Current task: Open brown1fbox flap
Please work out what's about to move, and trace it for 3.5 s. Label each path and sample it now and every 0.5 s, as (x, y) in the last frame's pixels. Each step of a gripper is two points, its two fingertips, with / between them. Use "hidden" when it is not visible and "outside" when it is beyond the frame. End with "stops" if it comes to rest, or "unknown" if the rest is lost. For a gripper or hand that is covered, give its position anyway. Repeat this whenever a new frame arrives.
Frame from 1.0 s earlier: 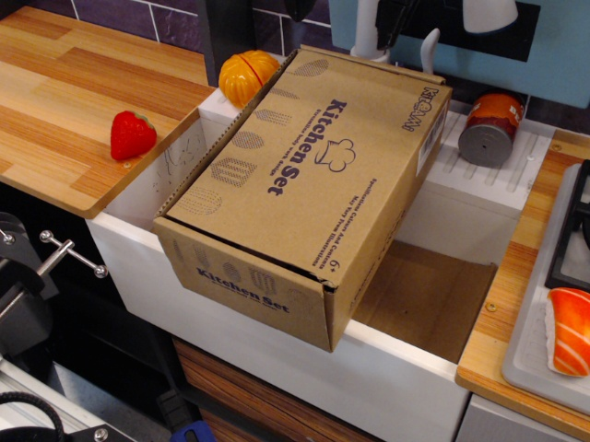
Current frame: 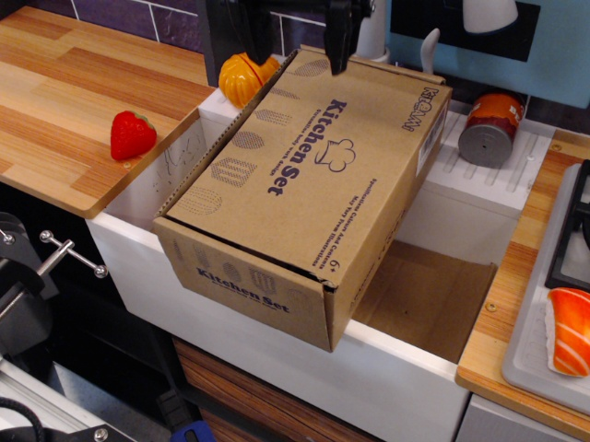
brown cardboard box: (304, 184) (304, 184) (304, 184) (304, 184) (305, 185) (309, 187) (313, 188) (316, 182)
black robot gripper: (260, 64)/(337, 74) (252, 86)/(321, 95) (241, 106)/(306, 114) (241, 112)/(302, 117) (245, 118)/(310, 124) (253, 101)/(322, 102) (261, 76)/(332, 69) (298, 21)/(387, 10)

